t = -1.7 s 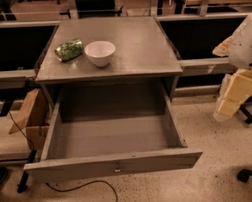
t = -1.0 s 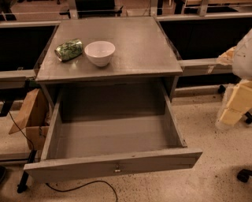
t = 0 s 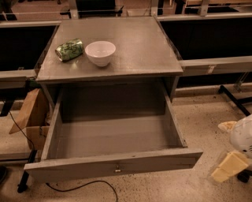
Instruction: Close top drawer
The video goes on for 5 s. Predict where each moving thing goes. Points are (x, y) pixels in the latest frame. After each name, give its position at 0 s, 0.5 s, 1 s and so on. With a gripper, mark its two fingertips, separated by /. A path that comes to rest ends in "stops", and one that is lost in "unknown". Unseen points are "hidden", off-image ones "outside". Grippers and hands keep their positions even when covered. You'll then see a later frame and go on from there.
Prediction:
grey wooden drawer: (113, 129) (113, 129) (113, 129) (113, 129) (113, 129) (113, 129) (113, 126) (113, 122) (112, 119) (112, 116) (112, 115)
robot gripper with yellow fingers: (211, 181)/(219, 126) (197, 184)/(207, 134) (186, 181)/(196, 134) (178, 175)/(190, 131) (178, 171)/(191, 128) (179, 162)/(191, 126) (177, 153)/(186, 127) (175, 145)/(181, 129) (174, 137)/(178, 125) (173, 132)/(176, 122) (169, 131)/(175, 113)

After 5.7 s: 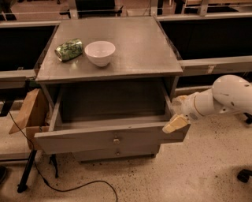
grey wooden drawer: (112, 114) (112, 114) (112, 114) (112, 113) (111, 112) (111, 111) (111, 110) (111, 109) (111, 107) stops
robot gripper with yellow fingers: (164, 131)/(173, 100) (163, 130)/(177, 94) (161, 127)/(172, 96) (161, 126)/(167, 104) (160, 124)/(164, 109) (160, 123)/(163, 109) (159, 121)/(163, 109) (158, 118)/(162, 108) (157, 115)/(161, 106) (156, 114)/(160, 105) (154, 110)/(157, 104)

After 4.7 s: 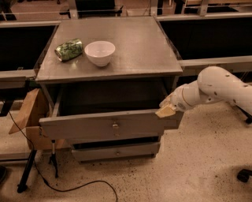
robot gripper with yellow fingers: (156, 114)/(160, 105) (154, 110)/(158, 103) (155, 119)/(167, 96) (158, 132)/(177, 94) (164, 139)/(179, 106) (163, 129)/(169, 116) (164, 120)/(166, 118) (164, 119)/(166, 117) (164, 116)/(166, 115) (164, 114)/(166, 113) (162, 113)/(164, 111)

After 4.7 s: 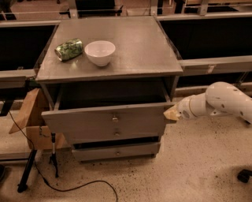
grey wooden drawer: (111, 103) (111, 103) (111, 102) (110, 101) (110, 100) (110, 100) (110, 98) stops
robot gripper with yellow fingers: (164, 114)/(166, 112) (162, 113)/(164, 111) (159, 111)/(161, 109) (155, 108)/(157, 107) (154, 107)/(156, 106) (153, 106)/(155, 105) (152, 103)/(154, 101) (151, 100)/(153, 98) stops

